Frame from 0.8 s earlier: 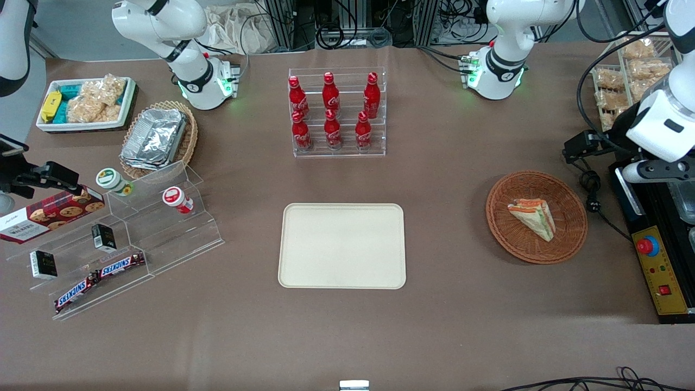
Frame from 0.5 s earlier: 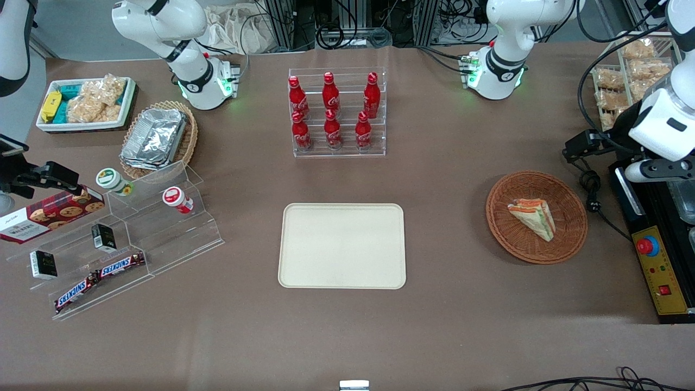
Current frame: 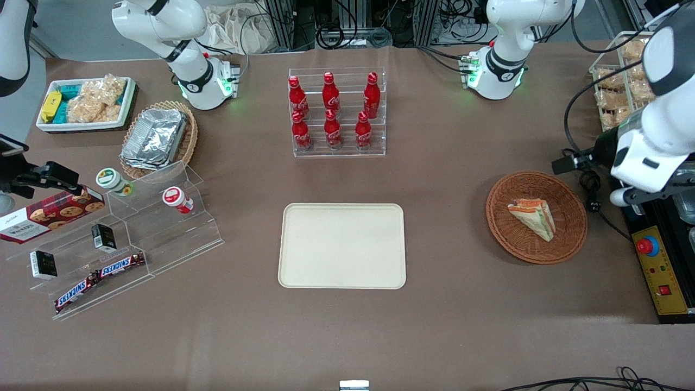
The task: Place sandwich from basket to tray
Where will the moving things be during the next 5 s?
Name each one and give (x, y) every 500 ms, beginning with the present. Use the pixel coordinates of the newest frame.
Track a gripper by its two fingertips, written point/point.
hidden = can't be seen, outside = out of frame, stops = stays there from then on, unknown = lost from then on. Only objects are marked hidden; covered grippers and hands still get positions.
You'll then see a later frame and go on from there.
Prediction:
wrapped triangular sandwich: (534, 217) (534, 217) (534, 217) (534, 217) (548, 216) (485, 209) (417, 219) (395, 242) stops
gripper: (557, 177)/(595, 166) (544, 210)/(571, 193) (530, 221)/(549, 202) (531, 219)/(540, 210) (545, 219)/(549, 215) (488, 199)/(494, 197) (408, 205)/(413, 205) (391, 234)/(399, 235) (381, 249)/(409, 245) (459, 228)/(494, 220) (562, 157)/(605, 153)

